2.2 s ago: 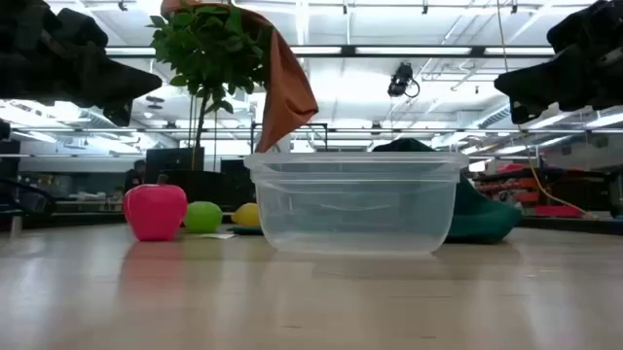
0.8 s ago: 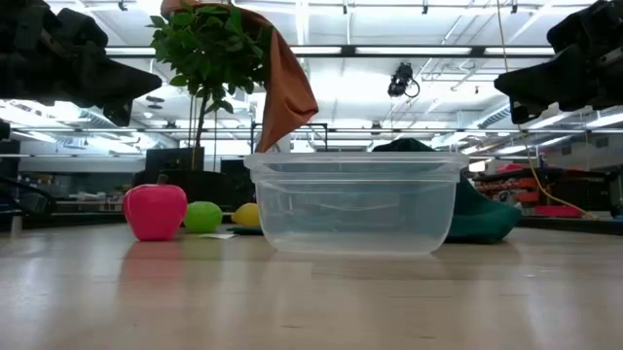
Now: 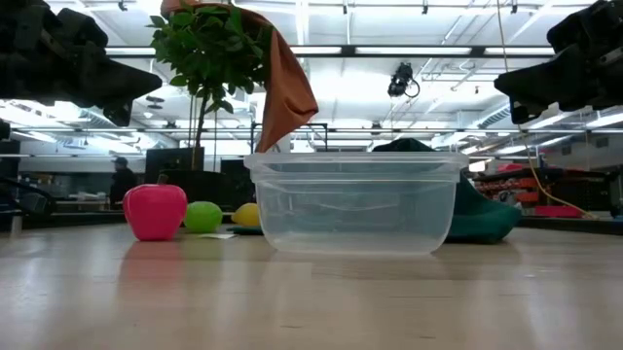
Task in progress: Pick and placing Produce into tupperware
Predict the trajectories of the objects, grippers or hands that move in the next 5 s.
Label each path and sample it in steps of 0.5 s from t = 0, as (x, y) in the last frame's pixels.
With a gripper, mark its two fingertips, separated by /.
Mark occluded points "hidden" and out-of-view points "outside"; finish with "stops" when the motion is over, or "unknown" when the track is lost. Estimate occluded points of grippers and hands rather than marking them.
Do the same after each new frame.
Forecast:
robot's left gripper: (160, 84)/(158, 82) (160, 84)/(158, 82) (160, 84)/(158, 82) (161, 84)/(159, 82) (161, 84)/(159, 82) (160, 84)/(160, 82) (167, 89)/(167, 89) (169, 89)/(169, 89) (168, 84)/(169, 82) (167, 83)/(168, 82) (167, 101)/(168, 98)
robot's right gripper: (497, 84)/(497, 84) (497, 84)/(497, 84) (497, 84)/(497, 84) (497, 84)/(497, 84) (497, 84)/(497, 84) (497, 84)/(497, 84) (496, 72)/(496, 72) (488, 68)/(488, 68) (474, 92)/(474, 92) (477, 98)/(477, 98) (478, 99)/(478, 99)

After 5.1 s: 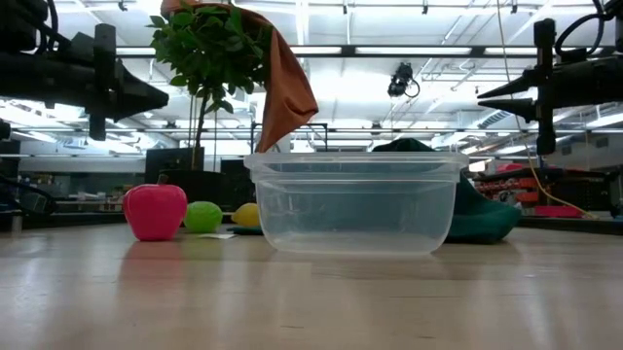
red plastic apple: (155, 212) (155, 212) (155, 212) (155, 212) (155, 212) (155, 212) (155, 212) (155, 212) (155, 212) (132, 212) (105, 211)
robot's left gripper: (167, 103)/(168, 98) (169, 92)/(170, 85) (183, 73)/(185, 68) (192, 51)/(194, 46) (156, 44)/(159, 41) (108, 91)/(124, 85) (123, 110)/(174, 99) (122, 134)/(180, 133) (134, 160)/(190, 167) (117, 190)/(174, 199) (107, 212)/(169, 217)
robot's right gripper: (478, 99)/(478, 99) (475, 95)/(475, 95) (478, 80)/(478, 80) (502, 80)/(503, 80) (486, 77)/(486, 78) (476, 97)/(476, 97) (468, 94)/(468, 94) stops

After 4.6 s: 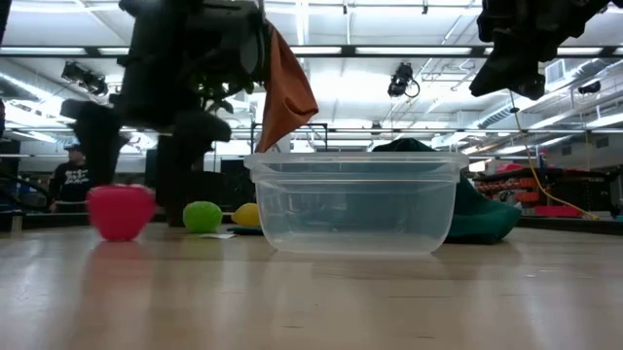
red plastic apple: (121, 212) (101, 211) (34, 211) (66, 211) (98, 210) (108, 210) stops
robot's left gripper: (102, 197)/(160, 208) (104, 212)/(166, 217) (110, 209)/(168, 213) (88, 153)/(144, 156) (21, 127)/(99, 119) (75, 137)/(142, 124) (109, 137)/(170, 124) (83, 153)/(150, 149) (64, 167)/(145, 166) (63, 188)/(144, 194) (65, 208)/(145, 221)
robot's right gripper: (471, 92)/(471, 92) (471, 91)/(471, 92) (472, 92)/(472, 92) (472, 92)/(472, 92) (476, 89)/(476, 89) (486, 54)/(486, 55) (495, 18)/(479, 40) (487, 13)/(468, 43) (482, 12)/(464, 45) (479, 9)/(462, 43) (477, 6)/(460, 40)

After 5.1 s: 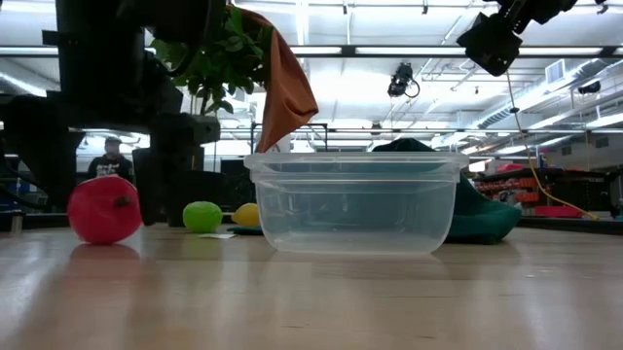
red plastic apple: (106, 210) (105, 210) (104, 210) (110, 206) (118, 201) (158, 154) (261, 113) (319, 88) (345, 93) (358, 116) (350, 151)
robot's left gripper: (67, 211)/(146, 225) (75, 218)/(147, 234) (77, 219)/(144, 233) (80, 219)/(141, 233) (88, 216)/(145, 227) (138, 164)/(189, 159) (250, 136)/(295, 106) (319, 112)/(356, 73) (338, 110)/(373, 72) (344, 141)/(384, 105) (332, 172)/(380, 146)
robot's right gripper: (476, 5)/(459, 39) (474, 5)/(458, 39) (473, 6)/(457, 40) (473, 6)/(457, 40) (472, 6)/(457, 40) (466, 12)/(453, 44) (462, 15)/(451, 47) (462, 15)/(451, 47) (468, 28)/(458, 57) (471, 38)/(461, 64) (476, 44)/(466, 69)

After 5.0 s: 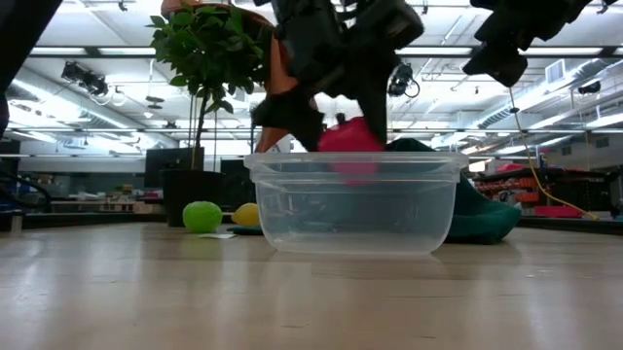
red plastic apple: (350, 151) (351, 174) (351, 189) (355, 196) (356, 198) (341, 204) (314, 208) (303, 208) stops
robot's left gripper: (332, 172)/(380, 146) (328, 194)/(378, 174) (329, 207)/(379, 189) (329, 216)/(379, 199) (335, 215)/(384, 197) (331, 216)/(389, 196) (347, 192)/(405, 169) (329, 124)/(377, 104) (259, 94)/(304, 86) (180, 85)/(225, 83) (166, 148)/(207, 144)
robot's right gripper: (476, 44)/(466, 69) (477, 45)/(467, 70) (477, 45)/(467, 70) (477, 45)/(467, 70) (477, 45)/(467, 70) (477, 45)/(467, 71) (477, 45)/(467, 71) (477, 46)/(467, 71) (473, 47)/(464, 71) (462, 29)/(452, 54) (444, 26)/(434, 50)

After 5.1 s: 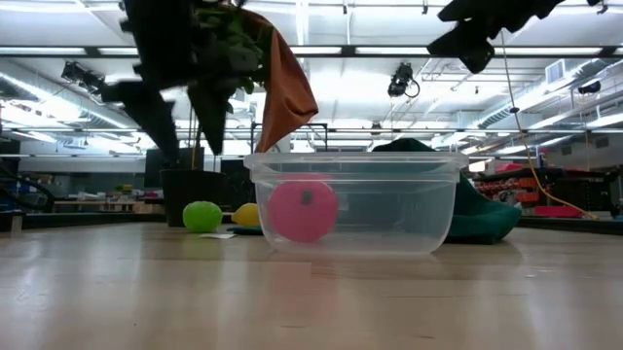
green lime: (202, 217) (202, 217) (202, 217) (202, 217) (202, 217) (202, 217) (202, 217) (202, 217) (224, 195) (264, 161) (308, 126)
robot's left gripper: (179, 162)/(219, 156) (182, 186)/(219, 186) (197, 191)/(232, 189) (180, 206)/(217, 206) (189, 208)/(224, 206) (190, 214)/(226, 211) (188, 222)/(224, 220) (192, 221)/(220, 220) (211, 203)/(238, 197) (263, 152)/(289, 136) (303, 128)/(330, 100)
robot's right gripper: (436, 24)/(427, 48) (422, 24)/(416, 48) stops

